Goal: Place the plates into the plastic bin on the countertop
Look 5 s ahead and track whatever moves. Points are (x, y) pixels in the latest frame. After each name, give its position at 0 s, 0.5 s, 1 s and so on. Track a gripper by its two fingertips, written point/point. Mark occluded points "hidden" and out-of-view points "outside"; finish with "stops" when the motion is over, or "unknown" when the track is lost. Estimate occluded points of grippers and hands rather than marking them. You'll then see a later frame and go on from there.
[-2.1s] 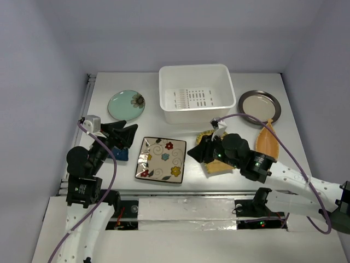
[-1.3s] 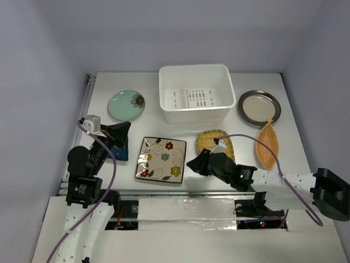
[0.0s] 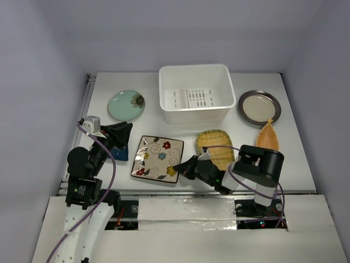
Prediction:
square floral plate: (158, 159) (170, 161) (180, 138) (187, 100) (191, 78) (196, 81) (196, 89) (196, 94) (198, 95) (199, 99) (200, 99)
robot's left gripper: (127, 121)/(132, 122) (126, 121)/(131, 122) (120, 121)/(127, 121) (117, 122)/(126, 122) (119, 122)/(128, 123) (119, 122)/(128, 123) (119, 122)/(128, 123) (119, 122)/(128, 123) (118, 123)/(128, 124) (118, 123)/(128, 124) (119, 123)/(121, 123)
robot's right gripper: (175, 167)/(175, 167) (186, 167)/(186, 167) (198, 154)/(198, 154) (206, 102)/(206, 102) (210, 79)/(210, 80) (212, 83)/(212, 83) (210, 92)/(210, 93) (210, 93)/(214, 95) (204, 89)/(216, 93) (203, 73)/(218, 77) (166, 111)/(166, 111)

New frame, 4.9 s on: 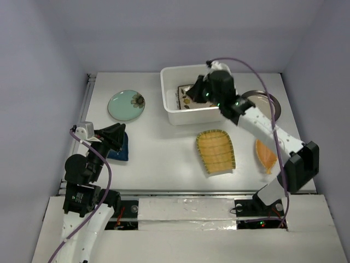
dark blue shell-shaped plate: (114, 146) (114, 146) (114, 146) (116, 148) (130, 144) (174, 95) (195, 90) (193, 92) (193, 95) (195, 96) (197, 97)
robot's left gripper: (120, 123)/(124, 123) (115, 123)/(118, 123) (114, 123)/(119, 123) (114, 123)/(119, 123) (110, 124)/(116, 123) (107, 124)/(109, 124) (107, 124)/(109, 124) (107, 124)/(109, 124) (108, 124)/(110, 123) (112, 123)/(116, 122) (117, 121)/(124, 119)
robot's right gripper: (186, 93)/(186, 93) (135, 146)/(140, 146) (123, 146)/(130, 147) (122, 150)/(122, 150) (139, 153)/(139, 153) (180, 104)/(181, 104) (208, 95)/(208, 95) (205, 92)/(206, 92) (205, 99)/(205, 99) (203, 99)/(207, 99) (203, 85)/(215, 87)

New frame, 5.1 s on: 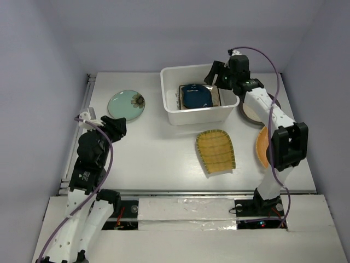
round mint green flower plate: (126, 105) (126, 105) (126, 105) (126, 105) (128, 104) (130, 105) (124, 100) (132, 87) (171, 72) (200, 81) (201, 90)
robot's left gripper: (117, 121)/(124, 118) (125, 120)/(127, 119) (111, 122)/(116, 115) (115, 123)/(119, 115) (118, 116)/(120, 112) (119, 116)/(120, 115) (111, 109)/(111, 108) (111, 97)/(112, 96) (152, 77)/(152, 76) (181, 81)/(182, 80) (185, 86)/(187, 85)
robot's right gripper: (205, 80)/(217, 83) (210, 91)/(210, 91) (206, 116)/(211, 116) (204, 117)/(209, 117) (206, 116)/(210, 116) (205, 117)/(210, 116) (203, 117)/(208, 117) (211, 113)/(216, 112) (222, 107)/(228, 106) (232, 112)/(238, 110) (234, 111)/(240, 111)

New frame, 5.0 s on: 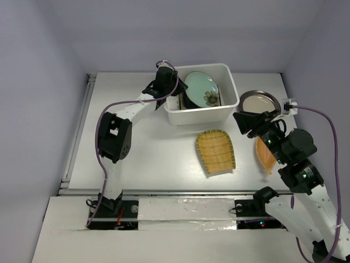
yellow woven bamboo plate: (216, 151) (216, 151) (216, 151) (216, 151) (211, 150) (203, 147) (203, 145) (201, 129) (194, 91) (195, 84) (196, 93)
robot's left gripper: (185, 86)/(187, 85) (185, 88)/(187, 88) (179, 91)/(187, 88) (177, 87)/(191, 83) (173, 77)/(188, 75) (159, 106)/(171, 105) (148, 120)/(159, 119) (148, 124)/(153, 123) (160, 142)/(161, 142) (174, 155)/(175, 155) (189, 157)/(193, 158)
robot's right gripper: (234, 111)/(240, 111) (229, 115)/(235, 115) (220, 138)/(231, 142) (225, 140)/(237, 149) (221, 141)/(233, 150) (218, 147)/(219, 148) (219, 147)/(219, 147) (222, 128)/(222, 128) (210, 86)/(210, 86) (209, 86)/(209, 86) (206, 89)/(212, 93)

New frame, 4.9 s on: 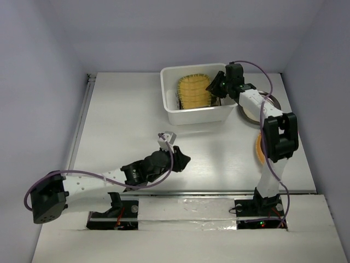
orange leaf-shaped plate: (267, 146) (267, 146) (267, 146) (268, 146) (268, 146) (268, 151) (253, 156) (224, 122) (201, 85) (196, 87) (197, 89)
robot's left gripper: (186, 156)/(190, 157) (204, 159)/(209, 160) (241, 161)/(247, 164) (246, 157)/(256, 160) (250, 149)/(261, 150) (257, 147)/(261, 147) (249, 150)/(251, 150) (216, 123)/(218, 123) (187, 67)/(189, 66) (188, 86)/(189, 86) (177, 87)/(191, 83)
robot's right gripper: (206, 89)/(210, 92) (213, 72)/(226, 79) (263, 95)/(263, 95) (251, 117)/(253, 118) (248, 122)/(250, 122) (247, 124)/(248, 124) (248, 124)/(250, 124) (253, 119)/(254, 119) (248, 117)/(249, 117) (239, 117)/(240, 117) (257, 117)/(262, 124)

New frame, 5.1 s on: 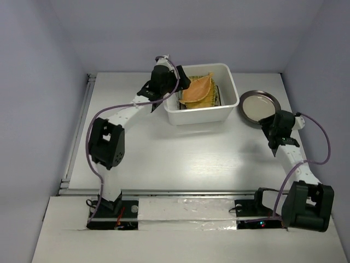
round cream plate with metallic rim: (260, 107) (260, 107) (260, 107) (259, 105) (258, 100) (270, 101) (271, 64) (207, 73) (201, 78) (199, 83) (201, 86)
robot's left gripper: (176, 84)/(190, 81) (167, 72)/(181, 70) (162, 75)/(176, 74) (156, 73)/(171, 71) (146, 75)/(160, 74) (146, 89)/(158, 89) (146, 104)/(157, 105) (140, 121)/(152, 121) (139, 123)/(151, 123) stops
robot's right gripper: (263, 120)/(268, 128) (270, 122)/(273, 132) (265, 117)/(266, 127) (260, 116)/(259, 125) (260, 113)/(260, 113) (271, 113)/(271, 113) (275, 84)/(275, 84) (223, 83)/(223, 83) (214, 89)/(214, 89) (210, 86)/(213, 91) (210, 86)/(219, 95)

